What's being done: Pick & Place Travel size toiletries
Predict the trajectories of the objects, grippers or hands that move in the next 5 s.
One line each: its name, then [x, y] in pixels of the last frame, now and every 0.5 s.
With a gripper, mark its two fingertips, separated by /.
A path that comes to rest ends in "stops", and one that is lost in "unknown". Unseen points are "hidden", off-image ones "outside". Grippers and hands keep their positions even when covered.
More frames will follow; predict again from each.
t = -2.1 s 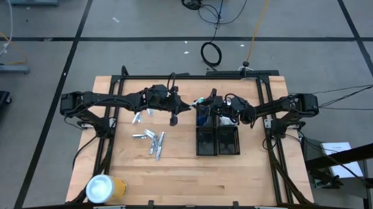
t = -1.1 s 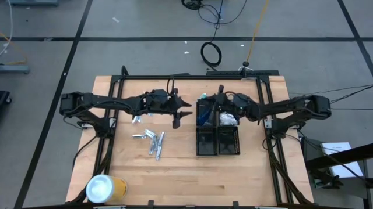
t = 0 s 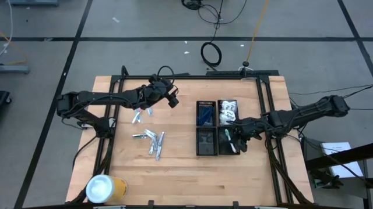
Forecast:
wrapped blue toothbrush: [148, 106] [148, 106] [148, 106] [148, 106] [148, 106] [148, 106] [163, 97] [188, 105] [199, 109] [199, 109] [204, 110]
robot's left gripper: [171, 81]/[178, 88] [169, 83]/[175, 90] [154, 92]/[161, 96] [145, 108]/[153, 110] [145, 111]/[153, 113] [149, 114]/[152, 114] [160, 106]/[161, 107] [193, 108]/[193, 110] [195, 109]/[196, 111] stops
robot's right gripper: [229, 142]/[229, 141] [226, 143]/[226, 138] [221, 132]/[220, 126] [219, 124]/[219, 117] [219, 126]/[219, 119] [219, 126]/[219, 119] [219, 122]/[220, 115] [212, 112]/[214, 105] [202, 112]/[203, 105] [197, 113]/[198, 107] [198, 109]/[198, 108]

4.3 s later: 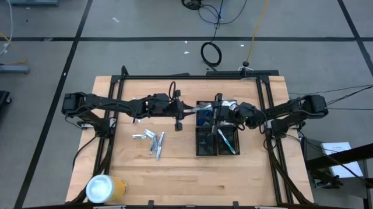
wrapped blue toothbrush: [199, 109] [199, 110] [211, 111] [225, 124] [224, 133] [219, 132] stops
wrapped pink toothbrush: [138, 112] [138, 112] [138, 112] [138, 112] [138, 112] [138, 112] [138, 112] [138, 112] [138, 113] [147, 112] [168, 109]
robot's left gripper: [195, 110]/[195, 112] [195, 110]/[195, 113] [194, 108]/[195, 116] [181, 96]/[186, 106] [178, 95]/[183, 103] [155, 96]/[161, 101] [140, 105]/[146, 107] [136, 111]/[142, 112] [136, 114]/[142, 115] [139, 117]/[143, 118] [154, 110]/[154, 110]
robot's right gripper: [197, 113]/[198, 106] [197, 110]/[197, 109] [205, 105]/[205, 105] [224, 130]/[224, 130] [228, 139]/[229, 134] [220, 138]/[219, 128] stops

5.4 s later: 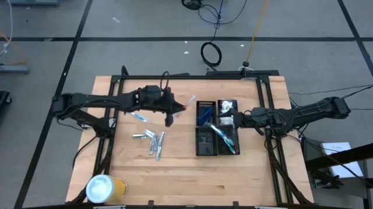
wrapped pink toothbrush: [185, 106] [189, 109] [193, 113] [195, 114] [202, 116] [215, 127] [227, 140] [226, 139] stops
robot's left gripper: [185, 108]/[185, 108] [194, 115]/[194, 115] [194, 116]/[194, 117] [194, 116]/[194, 116] [192, 107]/[193, 113] [175, 91]/[181, 98] [171, 86]/[178, 92] [164, 90]/[170, 95] [148, 97]/[156, 100] [137, 110]/[145, 112] [142, 117]/[149, 119]
robot's right gripper: [215, 126]/[216, 117] [200, 115]/[202, 105] [193, 118]/[193, 108] [193, 113]/[193, 112] [196, 109]/[196, 109] [221, 130]/[221, 130] [224, 140]/[225, 138] [225, 141]/[225, 134] [222, 137]/[222, 127] [217, 127]/[216, 116] [217, 128]/[216, 117]

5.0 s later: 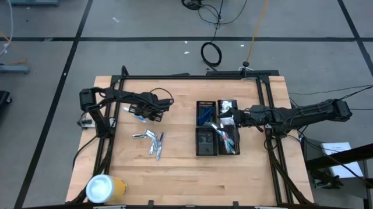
wrapped light blue toothbrush: [136, 115] [136, 115] [136, 116] [135, 116] [135, 116] [135, 116] [139, 114] [146, 113] [153, 111] [164, 107] [175, 103]
robot's left gripper: [142, 117]/[149, 119] [133, 113]/[138, 114] [125, 113]/[125, 113] [135, 113]/[135, 113] [138, 110]/[138, 110] [126, 121]/[126, 121] [134, 113]/[134, 113] [150, 106]/[150, 106] [154, 107]/[159, 109] [148, 114]/[155, 117] [155, 114]/[156, 114]

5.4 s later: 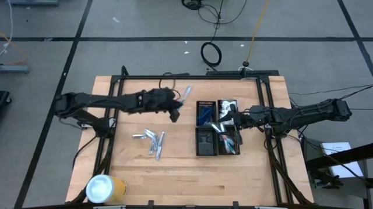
wrapped light blue toothbrush: [183, 99] [197, 115] [204, 121] [208, 121] [219, 120] [229, 130] [227, 138] [223, 139] stops
robot's left gripper: [182, 104]/[182, 104] [197, 119]/[197, 119] [203, 124]/[203, 124] [204, 123]/[204, 125] [201, 118]/[202, 127] [188, 104]/[193, 112] [187, 104]/[191, 112] [172, 106]/[177, 113] [142, 124]/[149, 129] [131, 129]/[136, 136] [130, 133]/[134, 140]
robot's right gripper: [218, 132]/[216, 122] [211, 125]/[211, 114] [201, 126]/[200, 115] [201, 120]/[201, 119] [214, 117]/[214, 117] [227, 132]/[227, 132] [224, 137]/[225, 132] [220, 140]/[219, 130] [218, 139]/[216, 128] [221, 145]/[217, 134] [221, 145]/[217, 134]

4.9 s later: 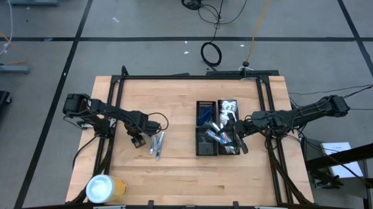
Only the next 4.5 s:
small silver tube: hidden hidden hidden hidden [191, 122] [194, 119] [197, 122] [201, 128] [205, 134] [209, 138]
robot's left gripper: [128, 132]/[132, 139] [133, 136]/[134, 140] [141, 135]/[141, 136] [182, 124]/[182, 125] [196, 119]/[195, 120] [196, 117]/[196, 118] [196, 117]/[196, 119] [196, 119]/[196, 123] [191, 110]/[192, 114] [189, 105]/[191, 109]
robot's right gripper: [221, 145]/[217, 134] [221, 145]/[217, 134] [220, 143]/[217, 132] [206, 131]/[207, 119] [195, 126]/[196, 115] [192, 123]/[193, 115] [193, 116]/[193, 116] [198, 110]/[198, 110] [205, 139]/[205, 139] [205, 145]/[205, 143]

